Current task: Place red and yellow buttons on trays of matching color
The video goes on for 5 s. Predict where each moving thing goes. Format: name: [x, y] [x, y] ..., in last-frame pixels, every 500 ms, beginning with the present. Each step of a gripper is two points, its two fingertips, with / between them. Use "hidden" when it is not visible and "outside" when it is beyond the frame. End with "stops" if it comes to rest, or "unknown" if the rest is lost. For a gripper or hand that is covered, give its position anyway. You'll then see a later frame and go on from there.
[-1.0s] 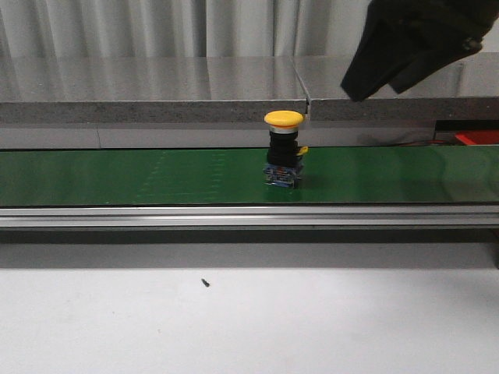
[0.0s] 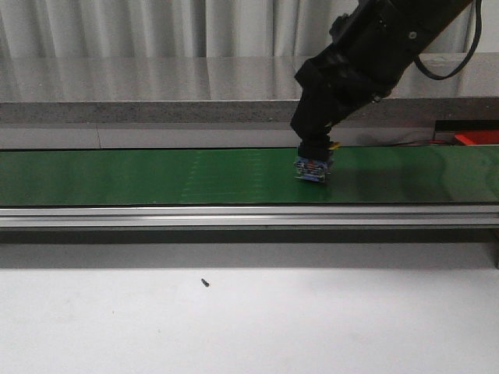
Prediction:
yellow push button: [317, 144] [395, 134] hidden hidden hidden hidden hidden hidden hidden hidden hidden
robot's right gripper: [302, 126]/[323, 121] [360, 111]/[384, 105] outside outside outside outside outside outside outside outside outside

